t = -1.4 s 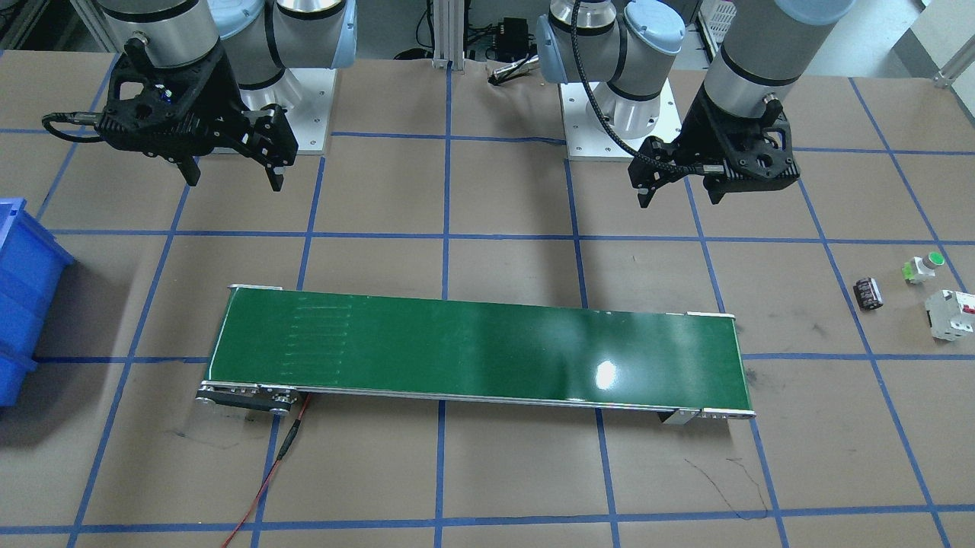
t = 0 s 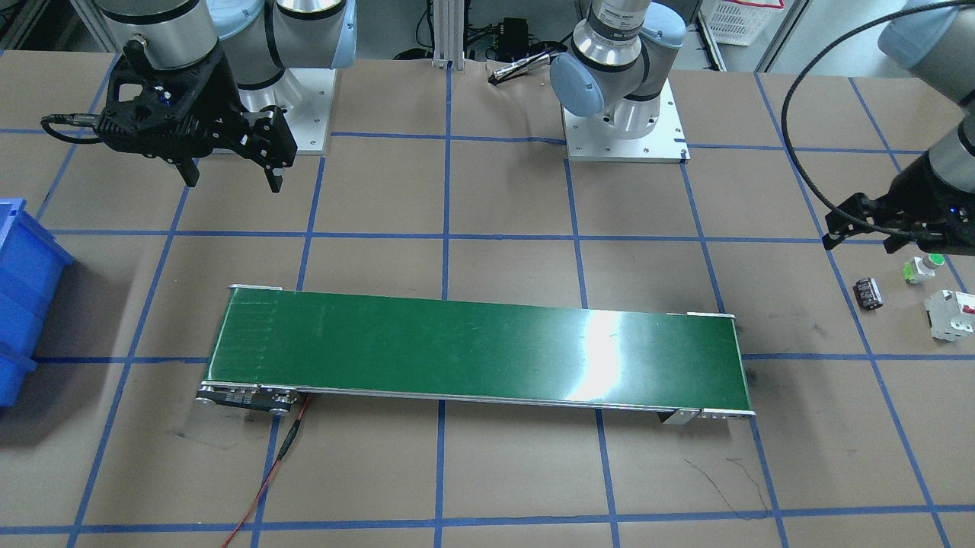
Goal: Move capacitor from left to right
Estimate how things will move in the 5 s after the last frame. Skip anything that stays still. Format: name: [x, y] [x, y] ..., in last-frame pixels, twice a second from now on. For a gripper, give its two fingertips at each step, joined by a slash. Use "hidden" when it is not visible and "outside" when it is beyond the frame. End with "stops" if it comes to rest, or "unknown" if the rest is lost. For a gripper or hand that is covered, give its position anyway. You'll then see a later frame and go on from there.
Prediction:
small dark cylindrical capacitor: [868, 294] [868, 294] [868, 294] [868, 294] [868, 294] [869, 293] [879, 281] [857, 287] [800, 318] [741, 351] [726, 358]
robot's left gripper: [882, 248]/[825, 245] [916, 262]/[865, 254] [914, 276]/[866, 266] [901, 289]/[855, 280] [890, 291]/[851, 284] [880, 293]/[854, 289] [882, 277]/[865, 276] [862, 280]/[842, 279] [802, 315]/[780, 313] [739, 347]/[719, 345] [724, 355]/[705, 353]

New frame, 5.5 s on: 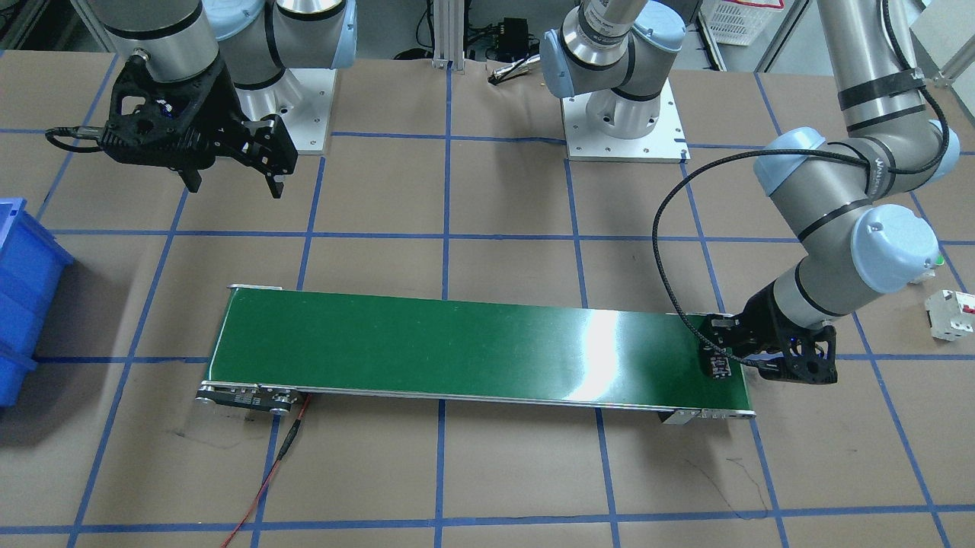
small dark cylindrical capacitor: [716, 362] [680, 358] [649, 356] [622, 354] [596, 353] [567, 352] [538, 350] [509, 348] [481, 347] [452, 345] [424, 344]
robot's left gripper: [731, 354]/[701, 351] [730, 327]/[675, 325] [738, 256]/[680, 256] [759, 221]/[698, 224] [765, 215]/[703, 219] [759, 208]/[697, 211] [758, 211]/[697, 214] [755, 212]/[693, 214] [757, 207]/[695, 210] [770, 204]/[706, 209] [769, 204]/[706, 207]
robot's right gripper: [276, 194]/[201, 189] [277, 195]/[202, 189] [283, 204]/[209, 198] [304, 277]/[234, 273] [311, 310]/[245, 307] [313, 327]/[248, 324] [332, 335]/[274, 336] [329, 333]/[275, 337] [329, 332]/[275, 335] [337, 329]/[284, 331] [342, 329]/[289, 329]

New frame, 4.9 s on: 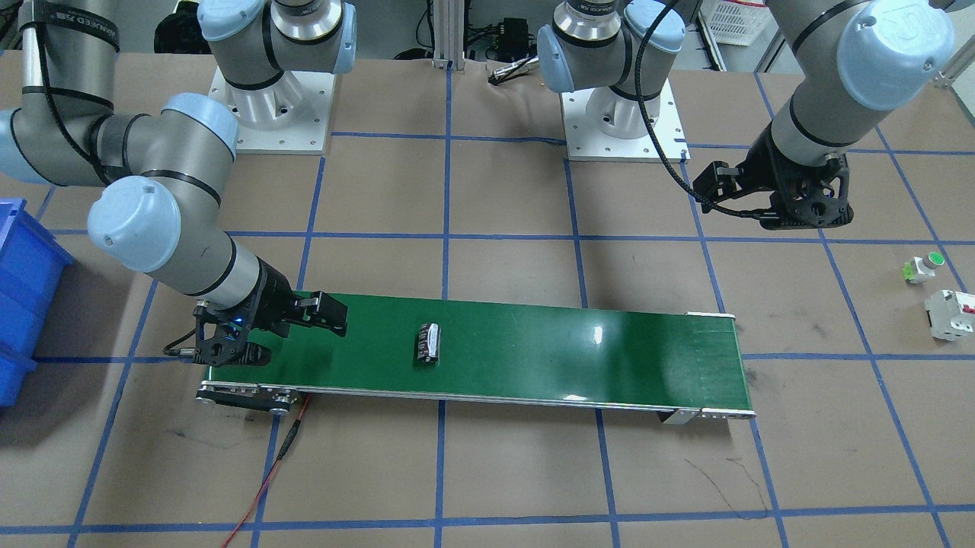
small dark cylindrical capacitor: [428, 344] [398, 342] [368, 340] [337, 339] [306, 338] [268, 341] [200, 339] hidden hidden hidden hidden
robot's left gripper: [769, 204]/[706, 208] [774, 203]/[710, 205] [775, 203]/[711, 205] [775, 204]/[711, 207] [780, 204]/[716, 208] [777, 207]/[713, 210] [777, 207]/[713, 210] [777, 208]/[713, 211] [777, 205]/[713, 209] [776, 204]/[712, 207] [744, 200]/[678, 199]
robot's right gripper: [342, 329]/[290, 329] [345, 327]/[295, 329] [353, 325]/[302, 327] [341, 329]/[289, 329] [329, 334]/[279, 333] [291, 343]/[268, 342] [195, 342]/[169, 342] outside outside outside outside

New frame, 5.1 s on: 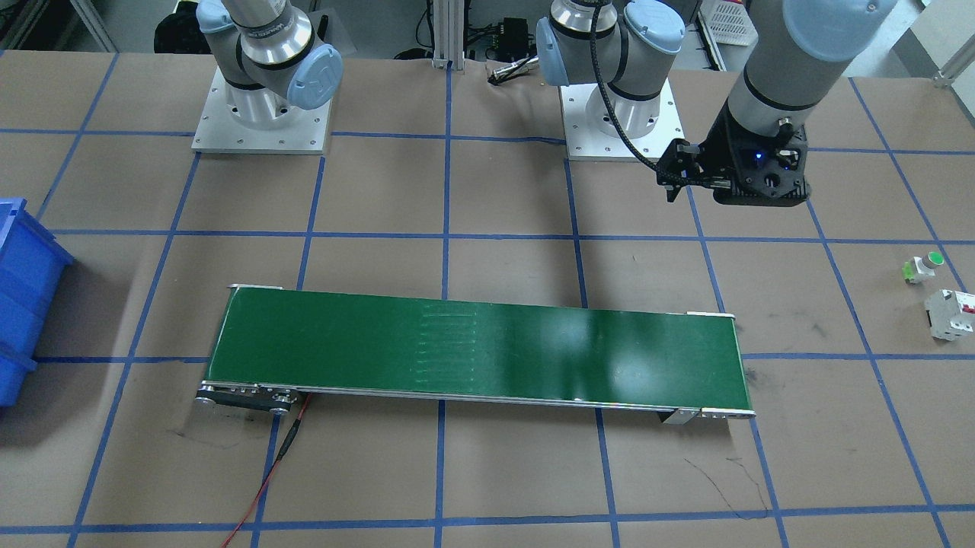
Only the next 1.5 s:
robot's left gripper: [739, 200]/[673, 198] [724, 208]/[657, 205] stops
robot's right gripper: outside [82, 255]/outside [245, 206]/[162, 207] [258, 199]/[176, 199]

